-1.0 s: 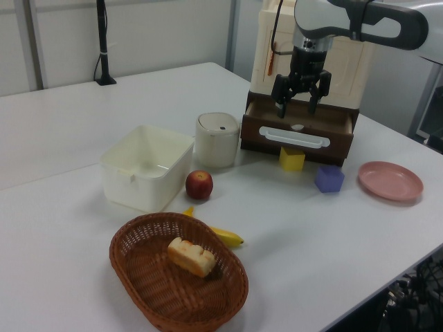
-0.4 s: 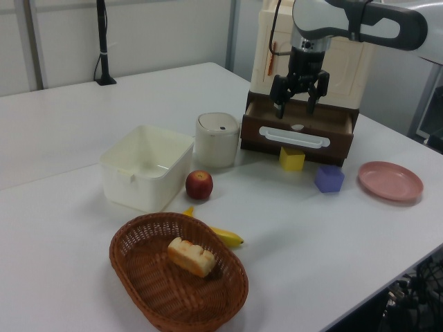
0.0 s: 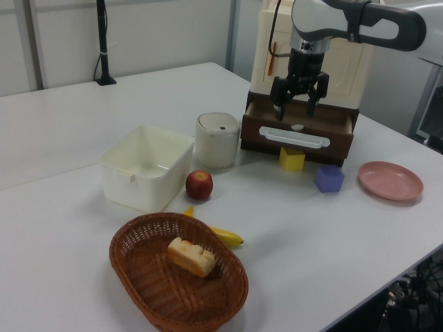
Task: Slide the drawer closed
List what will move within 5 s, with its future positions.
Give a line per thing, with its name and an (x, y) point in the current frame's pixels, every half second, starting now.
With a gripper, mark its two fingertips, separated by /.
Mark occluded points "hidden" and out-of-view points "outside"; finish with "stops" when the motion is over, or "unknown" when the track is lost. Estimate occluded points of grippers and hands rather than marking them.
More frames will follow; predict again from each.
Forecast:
brown drawer with white handle: (299, 127) (299, 127) (299, 127) (299, 127) (299, 127) (299, 127) (299, 127) (300, 124) (301, 118) (302, 115) (302, 113)
gripper: (309, 115)/(280, 119) (293, 135)/(283, 137) (277, 142)/(276, 142) (277, 152)/(277, 152) (280, 154)/(279, 154) (283, 145)/(283, 144) (282, 143)/(282, 143) (285, 140)/(285, 140) (288, 140)/(288, 140) (292, 131)/(292, 131) (291, 127)/(291, 127)

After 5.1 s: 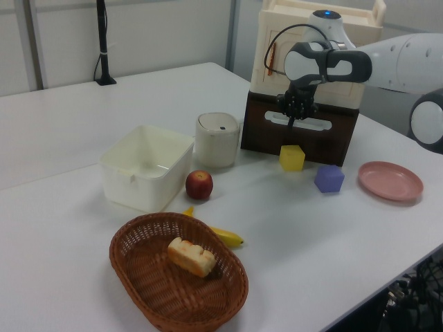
gripper: (291, 126)/(290, 126) (290, 123)/(290, 123) (291, 119)/(291, 119) (287, 122)/(286, 122) (261, 127)/(261, 127) (257, 124)/(257, 124) (288, 112)/(288, 112) (293, 123)/(289, 124) (298, 118)/(274, 125) (307, 110)/(281, 113) (309, 111)/(283, 113)

